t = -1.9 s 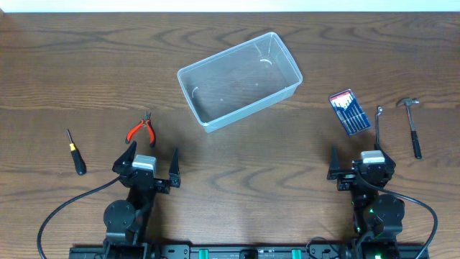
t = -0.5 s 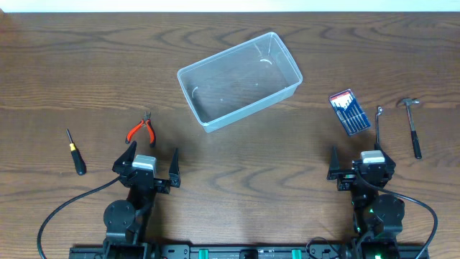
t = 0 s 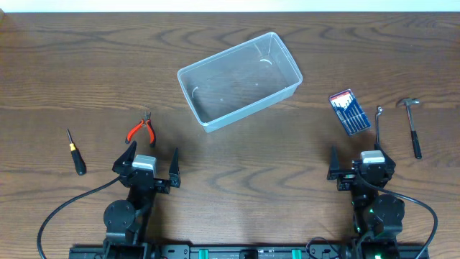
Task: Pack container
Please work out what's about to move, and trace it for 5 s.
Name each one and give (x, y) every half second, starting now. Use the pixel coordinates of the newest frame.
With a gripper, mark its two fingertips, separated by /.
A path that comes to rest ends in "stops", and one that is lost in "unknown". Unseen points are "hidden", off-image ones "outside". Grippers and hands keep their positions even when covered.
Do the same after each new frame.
clear plastic container: (240, 82) (240, 82) (240, 82) (240, 82) (240, 82) (240, 82) (240, 82) (241, 82) (245, 84) (248, 86) (248, 87)
robot's left gripper: (137, 143)/(175, 150) (140, 153)/(176, 157) (130, 148)/(169, 148) (140, 139)/(178, 137) (163, 119)/(165, 119) (201, 117)/(202, 117) (213, 126)/(214, 126) (215, 130)/(216, 130) (214, 123)/(215, 123) (202, 116)/(203, 116) (203, 115)/(203, 115)
robot's right gripper: (333, 147)/(373, 144) (325, 147)/(361, 145) (344, 124)/(386, 124) (331, 81)/(369, 75) (298, 54)/(298, 54) (278, 70)/(278, 70) (276, 79)/(276, 79) (279, 87)/(279, 87) (284, 97)/(284, 97) (286, 105)/(286, 105) (281, 105)/(281, 105)

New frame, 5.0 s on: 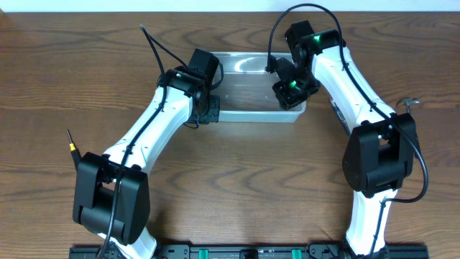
blue precision screwdriver set: (350, 112) (350, 112) (350, 112) (350, 112) (350, 112) (350, 112) (350, 112) (350, 112) (350, 112) (350, 113) (350, 99)
robot's left gripper: (203, 115)/(203, 115) (160, 104)/(199, 107) (98, 135)/(142, 124) stops
robot's right gripper: (281, 105)/(281, 105) (279, 60)/(306, 46) (359, 62)/(401, 58) (355, 99)/(389, 90) (340, 111)/(369, 102) (335, 118)/(364, 109) (335, 119)/(364, 109) (335, 119)/(364, 110) (337, 119)/(360, 111) (339, 118)/(359, 112) (338, 102)/(360, 96)

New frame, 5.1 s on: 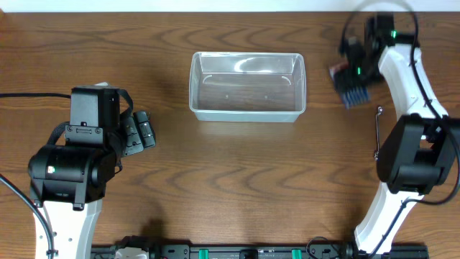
blue precision screwdriver set: (349, 85) (256, 70) (258, 96) (257, 104) stops
robot's left gripper: (95, 137)/(139, 125) (84, 130)/(126, 115) (80, 129)/(122, 116) stops
robot's right gripper: (336, 81)/(358, 73) (256, 82)/(264, 56) (258, 106)/(262, 86) (256, 117)/(262, 91) (253, 98)/(265, 70) (409, 49)/outside (392, 91)/(433, 101) (366, 115)/(401, 120) (359, 126)/(392, 131) (357, 127)/(385, 132) (365, 129)/(377, 131)

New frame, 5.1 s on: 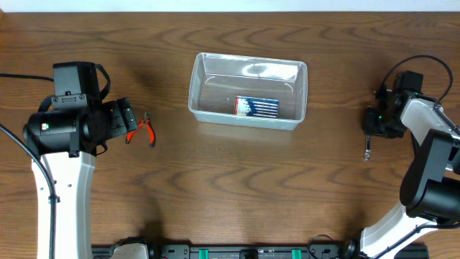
small metal wrench: (369, 133) (369, 133) (369, 134) (351, 103) (300, 72) (268, 101) (271, 106) stops
robot's right gripper: (366, 129)/(377, 131) (369, 130)/(372, 130) (370, 130)/(371, 130) (366, 103)/(367, 104) (269, 73)/(269, 72) (262, 101)/(262, 100) (263, 107)/(265, 94) (331, 44)/(369, 20) (419, 90)/outside (400, 109)/(434, 111) (398, 112)/(431, 113)

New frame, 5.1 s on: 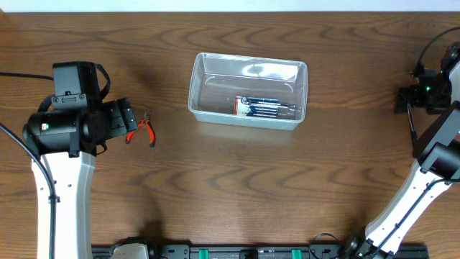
small black-handled hammer: (412, 127) (412, 127) (411, 127) (410, 127) (384, 88) (314, 47) (277, 70) (273, 75) (270, 76) (266, 76) (265, 79)
robot's right gripper: (398, 111)/(432, 112) (395, 114)/(428, 116) (405, 113)/(417, 114) (410, 113)/(411, 113) (397, 96)/(398, 96) (286, 37)/(287, 36) (262, 78)/(262, 77) (259, 80)/(259, 79) (255, 76)/(255, 75) (250, 78)/(250, 77) (250, 80)/(250, 79)

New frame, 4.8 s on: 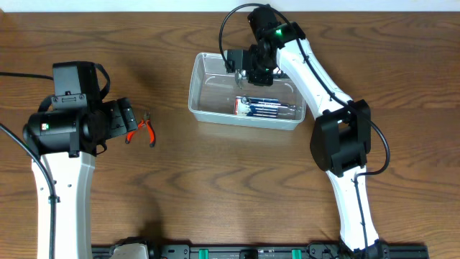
small black-handled hammer: (264, 76) (265, 84) (265, 93) stops
robot's left gripper: (80, 128)/(123, 117) (80, 128)/(123, 117) (80, 128)/(123, 117) (86, 120)/(131, 117) (116, 118)/(153, 119) (138, 137)/(170, 135) (141, 133)/(173, 131) (143, 136)/(175, 131) (147, 133)/(170, 128) (153, 132)/(164, 129) (155, 132)/(161, 130)
robot's right gripper: (250, 77)/(250, 77) (251, 87)/(251, 86) (247, 100)/(254, 72) (286, 23)/outside (389, 28)/(434, 36) (378, 37)/(421, 46) (377, 41)/(420, 49) stops

